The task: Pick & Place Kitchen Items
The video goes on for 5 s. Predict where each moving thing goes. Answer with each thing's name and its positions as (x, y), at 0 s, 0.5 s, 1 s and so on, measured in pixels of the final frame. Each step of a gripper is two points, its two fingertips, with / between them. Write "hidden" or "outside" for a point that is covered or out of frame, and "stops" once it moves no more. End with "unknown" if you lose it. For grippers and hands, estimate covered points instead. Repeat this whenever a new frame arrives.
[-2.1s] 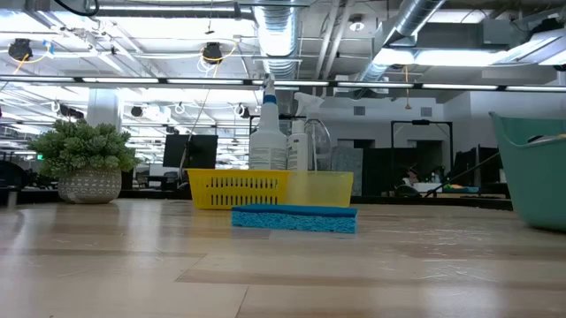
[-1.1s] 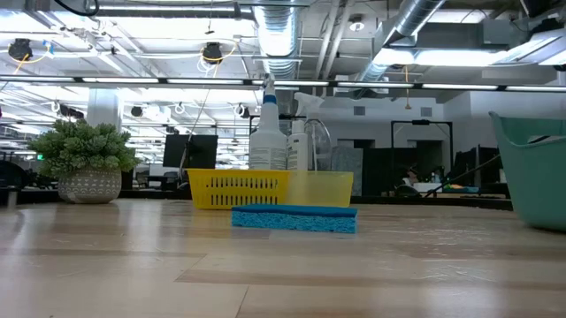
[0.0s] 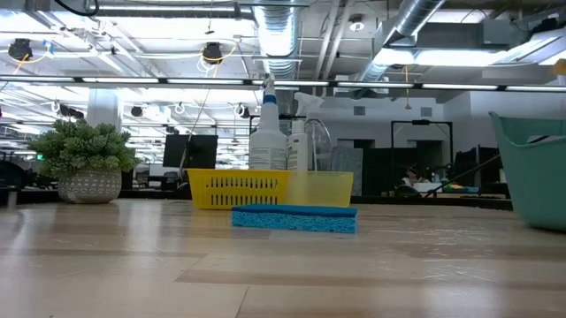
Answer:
yellow cloth: (561, 68) (558, 91) (561, 121) (561, 125) (561, 125) hidden hidden hidden hidden hidden hidden
robot's right gripper: outside outside outside outside outside outside outside outside (530, 70)/(530, 70) outside outside

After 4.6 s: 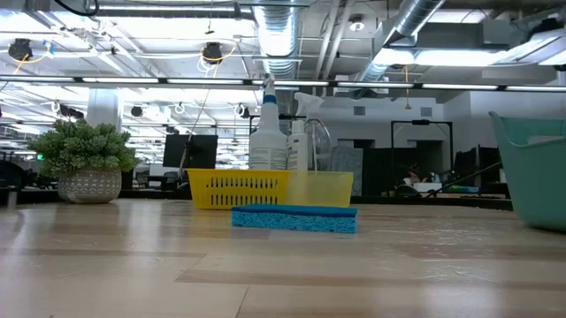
blue sponge: (294, 218) (294, 218) (294, 218) (294, 218) (294, 218) (294, 218) (292, 217) (288, 214) (295, 213) (310, 212) (326, 144)
robot's right gripper: outside outside (405, 20)/(405, 20) (361, 54)/(361, 54) (359, 164)/(349, 164) (360, 172)/(344, 175) (364, 215)/(344, 210) (354, 214)/(343, 212) (347, 232)/(342, 230) (361, 220)/(361, 220) (383, 168)/(383, 168)

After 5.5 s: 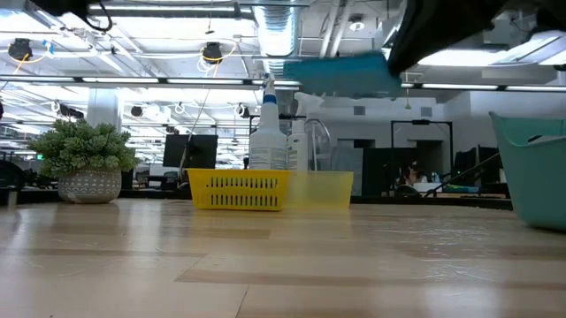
blue sponge: (342, 76) (349, 34) (353, 34) (355, 40) (348, 39) (346, 39) (345, 42) (343, 42) (338, 55) (332, 69) (290, 66)
robot's left gripper: outside outside (313, 17)/outside (311, 35)/(310, 16) (317, 36)/(315, 16) (321, 36)/(321, 13) (320, 37)/(321, 33) (320, 36)/(320, 36) (318, 44)/(318, 43) (309, 61)/(309, 61) (292, 74)/(292, 73)
robot's right gripper: (389, 74)/(389, 74) (391, 42)/(391, 42) (399, 42)/(399, 42) (398, 50)/(398, 50) (387, 55)/(387, 55) (381, 51)/(381, 51) (378, 55)/(378, 55) (377, 54)/(376, 51) (392, 22)/(401, 5) outside outside

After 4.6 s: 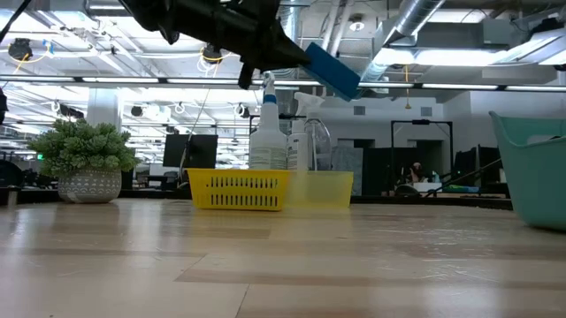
blue sponge: (331, 72) (279, 65) (237, 63) (229, 93) (229, 135) (231, 142) (233, 150) (235, 152) (245, 148) (246, 160) (249, 160)
robot's left gripper: (309, 62)/(310, 61) (280, 63)/(280, 63) (213, 51)/(214, 51) (208, 82)/(208, 81) (206, 126)/(206, 125) (219, 138)/(219, 137) (228, 136)/(228, 135) (215, 140)/(215, 140) (224, 137)/(224, 137) (224, 149)/(224, 149) (227, 153)/(227, 153)

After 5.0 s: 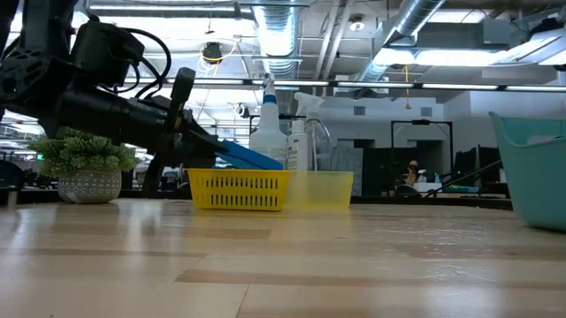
robot's left gripper: (227, 153)/(227, 153) (223, 153)/(224, 152) (221, 158)/(224, 151) (219, 161)/(226, 147) (219, 160)/(225, 147) (221, 147)/(227, 132) (220, 140)/(226, 125) (220, 139)/(227, 123) (220, 126)/(226, 109) (214, 103)/(215, 85) (261, 131)/(261, 131)

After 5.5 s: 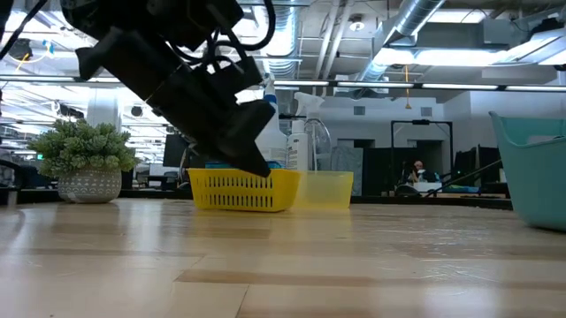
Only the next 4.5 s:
robot's left gripper: (268, 173)/(268, 173) (271, 180)/(271, 180) (278, 171)/(278, 171) (278, 177)/(278, 177) (219, 182)/(219, 182) (209, 187)/(209, 187) (209, 185)/(209, 185) (193, 165)/(193, 165) (168, 94)/(168, 94) (154, 95)/(154, 95)
robot's right gripper: outside outside outside outside outside outside outside outside outside (453, 20)/(461, 30)

